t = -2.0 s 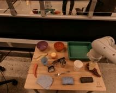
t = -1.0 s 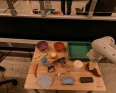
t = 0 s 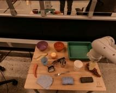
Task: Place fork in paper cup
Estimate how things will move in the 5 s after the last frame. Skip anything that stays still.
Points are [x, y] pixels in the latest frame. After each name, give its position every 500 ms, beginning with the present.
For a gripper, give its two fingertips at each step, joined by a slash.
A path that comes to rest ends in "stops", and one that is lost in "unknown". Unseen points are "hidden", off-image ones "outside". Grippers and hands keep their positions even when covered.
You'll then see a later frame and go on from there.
robot's right gripper: [91, 68]/[87, 55] [91, 68]/[87, 55] [91, 68]/[87, 55] [87, 67]/[84, 54] [81, 68]/[78, 54] [77, 70]/[74, 56] [77, 70]/[74, 56] [76, 72]/[73, 58] [73, 73]/[70, 59] [69, 76]/[65, 62] [67, 78]/[63, 64]

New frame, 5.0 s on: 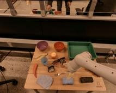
robot's right gripper: [67, 78]/[63, 64] [67, 78]/[63, 65] [67, 78]/[63, 65] [67, 78]/[63, 65] [67, 78]/[63, 65] [66, 76]/[63, 67] [66, 76]/[63, 67] [66, 76]/[63, 67] [66, 76]/[63, 67] [66, 76]/[63, 67] [65, 76]/[62, 67]

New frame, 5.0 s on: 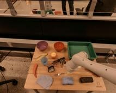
metal fork: [62, 73] [62, 73] [62, 73] [62, 73] [62, 73] [62, 73] [62, 73] [62, 74] [62, 73] [62, 71] [63, 69]
robot's right gripper: [65, 76]/[62, 67] [64, 75]/[61, 67] [63, 76]/[60, 67] [62, 76]/[59, 68] [62, 76]/[59, 68] [62, 75]/[60, 69] [62, 75]/[60, 70] [62, 75]/[60, 70] [62, 73]/[61, 72] [62, 71]/[62, 70] [63, 68]/[63, 67]

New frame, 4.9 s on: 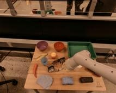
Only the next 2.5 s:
metal fork: [63, 69] [67, 68] [72, 66] [74, 62] [76, 63] [77, 63]
robot's right gripper: [63, 68]/[63, 68] [66, 67]/[65, 67] [71, 65]/[70, 64] [74, 62]/[73, 61] [75, 63]/[75, 62] [76, 63]/[76, 62]

